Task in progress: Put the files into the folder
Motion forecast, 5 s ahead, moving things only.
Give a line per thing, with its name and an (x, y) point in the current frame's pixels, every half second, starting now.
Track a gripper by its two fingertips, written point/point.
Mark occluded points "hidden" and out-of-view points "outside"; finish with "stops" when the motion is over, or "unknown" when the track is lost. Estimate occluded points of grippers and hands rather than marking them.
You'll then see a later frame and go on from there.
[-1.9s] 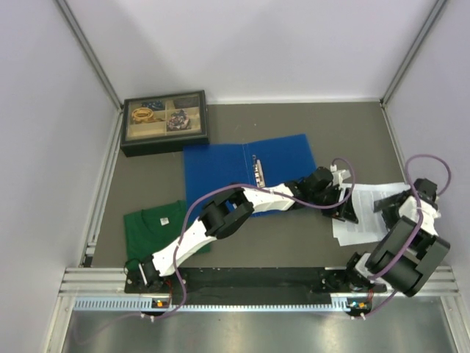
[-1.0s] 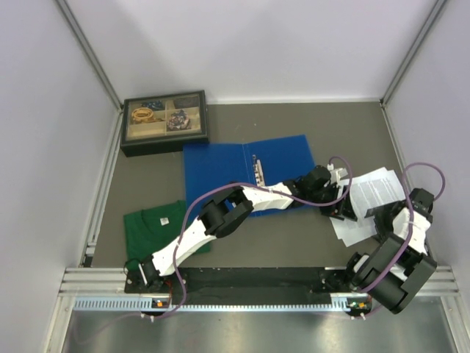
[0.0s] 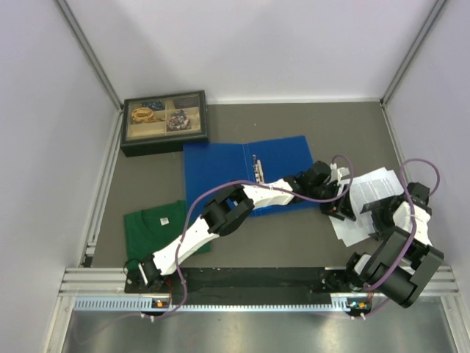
white printed sheet: (368, 207) (368, 207) (367, 207) (367, 205) (366, 204) (365, 197) (365, 200) (365, 200) (364, 200) (364, 199) (362, 196)
white printed sheet: (366, 204) (365, 204) (365, 204) (365, 203) (364, 202) (363, 197) (363, 198) (363, 198) (362, 197) stops
robot's left gripper: (345, 219)/(355, 220) (349, 215)/(358, 218) (347, 211)/(354, 212) (347, 211)/(353, 209) (347, 210)/(353, 208) (347, 210)/(353, 208) (347, 210)/(353, 208) (347, 210)/(353, 208) (347, 210)/(352, 208) (346, 210)/(349, 209) (345, 209)/(348, 209)
robot's right gripper: (363, 214)/(370, 233) (361, 209)/(372, 233) (357, 216)/(367, 240) (353, 216)/(361, 239) (355, 213)/(362, 234) (359, 209)/(366, 227) (361, 211)/(370, 232) (354, 215)/(360, 232) (353, 212)/(358, 228) (354, 210)/(359, 228) (359, 209)/(365, 228)

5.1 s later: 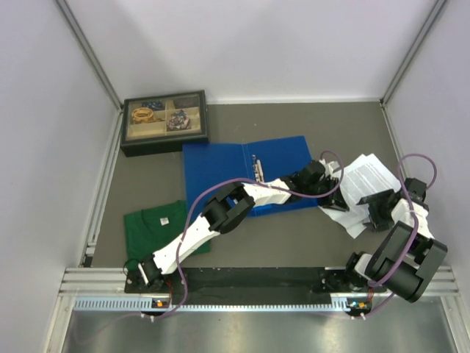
white printed sheet: (362, 196) (359, 191) (359, 190) (359, 190) (358, 189) (358, 189) (358, 189) (357, 188) (357, 187) (360, 185) (371, 155)
robot's left gripper: (345, 209)/(348, 209) (345, 210)/(347, 209) (346, 210)/(348, 209) (346, 210)/(348, 209) (346, 210)/(348, 209) (346, 210)/(348, 209) (346, 210)/(348, 210) (346, 210)/(348, 210) (346, 210)/(348, 210) (346, 210)/(352, 209) (334, 190)/(347, 195)
robot's right gripper: (359, 206)/(365, 223) (360, 206)/(363, 217) (362, 210)/(364, 214) (364, 207)/(367, 213) (363, 206)/(366, 211) (361, 205)/(365, 212) (361, 206)/(364, 211) (361, 203)/(365, 209) (357, 208)/(361, 215) (362, 209)/(362, 209) (386, 142)/(386, 142)

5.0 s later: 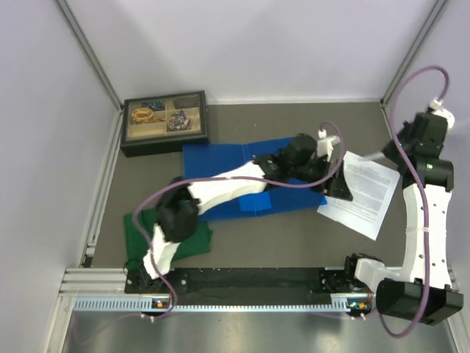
white printed sheet: (377, 156) (274, 147) (283, 164) (289, 172) (286, 174) (285, 167) (285, 172) stops
robot's left gripper: (338, 193)/(351, 197) (223, 180)/(240, 181) (224, 187)/(241, 184) (223, 188)/(239, 184) (222, 189)/(238, 185) (223, 191)/(239, 187) (224, 191)/(240, 188) (227, 192)/(244, 189) (299, 170)/(312, 174) (333, 197)/(344, 201) (332, 194)/(343, 195)
robot's right gripper: (390, 146)/(390, 146) (279, 150)/(279, 150) (307, 177)/(307, 177) (307, 181)/(307, 181) (305, 183)/(305, 183) (306, 176)/(306, 176) (305, 180)/(305, 180) (301, 179)/(310, 179) (359, 162)/(381, 177) (368, 197)/(386, 216) (370, 202)/(387, 222)

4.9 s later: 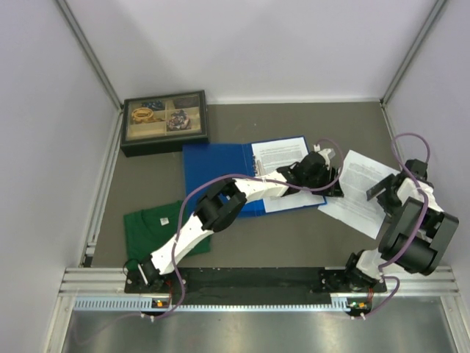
white printed sheet: (361, 193) (361, 193) (353, 183) (350, 179) (347, 176) (343, 176) (345, 177) (351, 178) (352, 180) (354, 176) (361, 150)
robot's left gripper: (333, 194)/(343, 196) (332, 194)/(342, 195) (331, 194)/(340, 194) (327, 193)/(335, 193) (325, 192)/(333, 191) (325, 192)/(332, 191) (325, 192)/(332, 191) (325, 192)/(332, 191) (325, 192)/(332, 191) (324, 191)/(336, 190) (303, 180)/(316, 183)
robot's right gripper: (371, 201)/(388, 221) (369, 199)/(386, 218) (350, 184)/(365, 201) (341, 183)/(355, 201) (342, 174)/(354, 190) (333, 179)/(345, 195) (336, 178)/(343, 197) (342, 175)/(350, 195) (347, 190)/(357, 210) (362, 203)/(362, 203) (370, 130)/(370, 130)

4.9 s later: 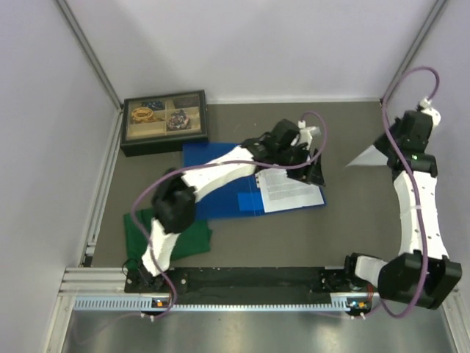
white printed sheet: (373, 153) (274, 127) (288, 151) (291, 167) (288, 170) (287, 172) stops
robot's left gripper: (311, 182)/(325, 185) (228, 177)/(245, 179) (233, 185)/(250, 184) (239, 186)/(254, 185) (241, 188)/(256, 186) (241, 188)/(256, 186) (242, 188)/(256, 187) (238, 174)/(253, 171) (233, 180)/(249, 176) (235, 183)/(250, 179) (237, 184)/(252, 180)
robot's right gripper: (380, 140)/(380, 140) (283, 110)/(283, 110) (307, 163)/(307, 163) (305, 173)/(305, 173) (302, 177)/(302, 177) (300, 181)/(300, 181) (295, 182)/(298, 185) (303, 186)/(325, 197) (264, 138)/(277, 140) (246, 152)/(254, 153) (244, 152)/(253, 154)

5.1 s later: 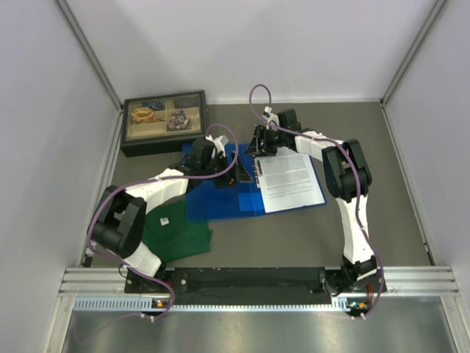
white printed sheet: (288, 175) (288, 174) (288, 174) (288, 174) (288, 174) (288, 173) (287, 169) (285, 164) (284, 162) (282, 161) (281, 160)
robot's left gripper: (237, 184)/(252, 180) (237, 183)/(252, 179) (234, 181)/(248, 177) (237, 162)/(245, 155) (247, 164)/(255, 161) (241, 167)/(249, 164) (242, 168)/(249, 166) (244, 176)/(247, 175) stops
robot's right gripper: (244, 154)/(253, 156) (243, 152)/(248, 154) (244, 162)/(249, 164) (255, 163)/(266, 170) (258, 170)/(262, 174) (254, 173)/(257, 177) (255, 174)/(255, 174) (256, 178)/(256, 178) (261, 178)/(261, 178) (265, 180)/(265, 180) (268, 179)/(268, 179)

